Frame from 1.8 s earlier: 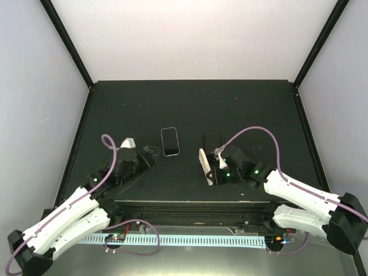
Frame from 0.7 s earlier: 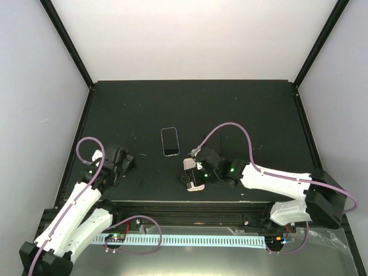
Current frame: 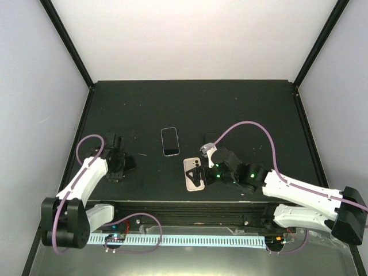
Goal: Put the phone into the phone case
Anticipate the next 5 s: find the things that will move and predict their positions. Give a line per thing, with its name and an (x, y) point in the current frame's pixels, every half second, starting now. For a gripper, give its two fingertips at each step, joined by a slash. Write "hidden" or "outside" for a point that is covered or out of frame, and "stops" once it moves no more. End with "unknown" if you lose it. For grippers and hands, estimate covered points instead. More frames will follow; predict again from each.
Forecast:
black phone: (121, 166) (121, 166) (121, 165) (121, 165) (127, 165) (135, 168) (137, 169) (137, 169) (137, 169) (137, 170) (140, 170)
left gripper: (117, 158)/(118, 180) (117, 158)/(117, 177) (118, 158)/(118, 174) (119, 158)/(120, 171) (125, 157)/(125, 173) (135, 160)/(132, 176) (138, 161)/(134, 177) (138, 161)/(134, 177) (137, 161)/(134, 177) (138, 162)/(135, 177) (142, 162)/(136, 176)
right gripper: (186, 173)/(194, 178) (189, 172)/(196, 179) (189, 172)/(197, 179) (190, 171)/(198, 179) (198, 166)/(205, 177) (207, 162)/(214, 175) (211, 161)/(217, 175) (213, 161)/(220, 176) (215, 161)/(222, 177) (216, 163)/(223, 178) (212, 165)/(219, 180)

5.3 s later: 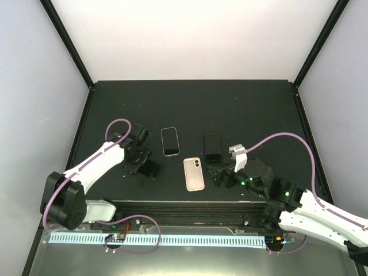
black phone: (146, 166) (168, 170) (176, 171) (183, 174) (189, 171) (194, 169) (194, 170) (194, 171) (192, 170) (194, 172) (194, 172)
left gripper: (149, 158)/(139, 172) (173, 164)/(159, 172) (182, 166)/(168, 174) (190, 167)/(176, 175) (191, 162)/(179, 168) (175, 163)/(176, 171) (183, 166)/(184, 174) (186, 169)/(187, 175) (185, 169)/(185, 175) (187, 171)/(187, 176) (187, 172)/(187, 176)
right gripper: (207, 167)/(214, 181) (194, 173)/(203, 181) (193, 176)/(201, 182) (194, 177)/(200, 183) (198, 176)/(203, 182) (202, 174)/(205, 181) (203, 176)/(206, 182) (204, 177)/(205, 182) (199, 178)/(201, 182) (204, 176)/(205, 181) (197, 174)/(202, 178)

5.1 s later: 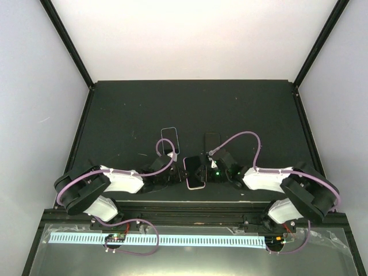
pink phone case: (194, 173) (190, 174) (186, 172) (185, 172) (185, 170) (185, 167) (185, 165) (186, 169) (187, 174) (188, 176) (185, 170)
black phone: (194, 172) (190, 173) (186, 172) (184, 171) (184, 169) (184, 167) (185, 165) (186, 169) (187, 174) (188, 176) (185, 170)
left gripper: (187, 172)/(187, 177) (181, 174)/(182, 179) (179, 175)/(179, 180) (178, 175)/(178, 180) (180, 174)/(179, 178) (181, 172)/(181, 175) (183, 170)/(182, 173) (183, 174)/(183, 177) (184, 179)/(183, 181) (184, 181)/(183, 184) (182, 176)/(182, 178)
right gripper: (195, 174)/(202, 177) (194, 172)/(199, 176) (189, 169)/(193, 173) (189, 171)/(192, 174) (190, 171)/(193, 174) (191, 170)/(193, 173) (193, 169)/(194, 171) (192, 165)/(193, 168) (191, 161)/(193, 164) (191, 158)/(193, 161) (191, 164)/(193, 166)

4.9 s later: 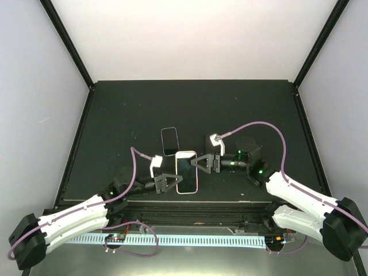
pink phone case: (186, 172) (182, 162) (183, 161) (182, 162) (185, 166) (187, 170) (189, 172) stops
black phone: (186, 172) (182, 162) (183, 161) (182, 162) (185, 166) (187, 170) (189, 172) stops
left gripper: (183, 178)/(182, 180) (179, 168)/(179, 170) (180, 167)/(180, 169) (180, 167)/(180, 170) (174, 168)/(172, 173) (169, 167)/(167, 174) (167, 166)/(164, 173) (167, 165)/(164, 172) (164, 163)/(162, 170) (162, 161)/(160, 170) (160, 159)/(158, 169)
right gripper: (191, 162)/(192, 164) (193, 174)/(194, 176) (193, 173)/(194, 175) (194, 173)/(195, 175) (195, 175)/(197, 178) (196, 177)/(199, 180) (197, 176)/(200, 179) (196, 169)/(201, 174) (197, 164)/(202, 170) (198, 161)/(202, 167) (198, 160)/(201, 165)

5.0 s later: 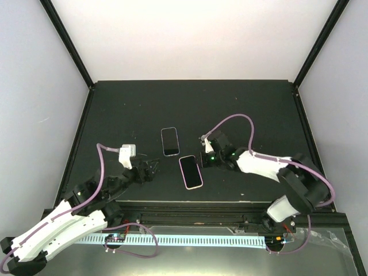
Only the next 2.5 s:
left gripper: (160, 159)/(158, 169) (159, 158)/(157, 168) (159, 156)/(156, 168) (156, 154)/(153, 166) (148, 155)/(144, 163) (146, 155)/(142, 164)
right gripper: (199, 159)/(202, 165) (196, 157)/(201, 163) (197, 153)/(202, 160) (202, 149)/(208, 159) (214, 147)/(219, 159) (216, 147)/(222, 160)

